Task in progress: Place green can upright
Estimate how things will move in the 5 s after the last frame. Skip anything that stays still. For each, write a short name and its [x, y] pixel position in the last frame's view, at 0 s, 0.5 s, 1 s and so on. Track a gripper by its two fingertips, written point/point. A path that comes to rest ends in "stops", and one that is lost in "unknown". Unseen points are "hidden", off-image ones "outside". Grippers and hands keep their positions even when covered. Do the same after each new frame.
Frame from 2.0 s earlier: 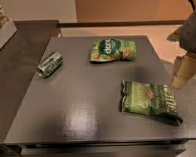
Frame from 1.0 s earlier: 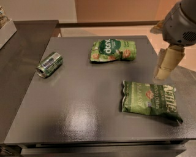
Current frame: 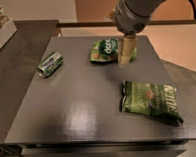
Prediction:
robot gripper: [122, 66]/[104, 19] [107, 64]/[83, 21] [95, 63]/[65, 23] [87, 64]/[54, 29] [80, 66]/[42, 35] [75, 66]/[37, 40] [72, 66]/[34, 44] [72, 66]/[34, 45] [70, 64]/[33, 46] [67, 64]/[31, 47] [63, 65]/[28, 49]

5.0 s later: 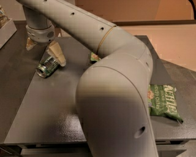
green soda can: [50, 65] [50, 65] [50, 65] [50, 65] [50, 65] [49, 65] [49, 64] [51, 59] [51, 54] [50, 51] [47, 48]
robot gripper: [63, 65]/[28, 49] [63, 67]/[28, 52] [63, 69]/[29, 55] [63, 71]/[29, 56] [63, 72]/[30, 58] [59, 73]/[36, 64] [55, 72]/[40, 64] [57, 67]/[42, 59] [56, 63]/[42, 53] [52, 61]/[40, 49] [49, 59]/[39, 45]

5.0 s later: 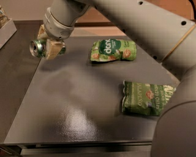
green soda can: [47, 48] [46, 46] [44, 44] [45, 45] [44, 46] [42, 48] [41, 51] [41, 52] [42, 54] [41, 55] [38, 60]
robot gripper: [49, 59]/[39, 45] [44, 58]/[37, 42] [40, 56]/[36, 40] [40, 56]/[36, 40] [38, 56]/[36, 40] [35, 57]/[35, 42] [32, 58]/[34, 43] [32, 59]/[35, 44] [33, 60]/[36, 45] [33, 62]/[36, 47] [29, 66]/[33, 52]

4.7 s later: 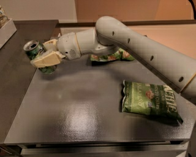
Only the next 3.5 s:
green soda can: [40, 57] [37, 61] [35, 65] [33, 69] [33, 73] [35, 75] stops
robot gripper: [32, 63]/[35, 49] [28, 67]/[32, 53] [25, 71]/[30, 57] [23, 75]/[28, 61] [24, 78]/[29, 64] [25, 79]/[30, 66] stops

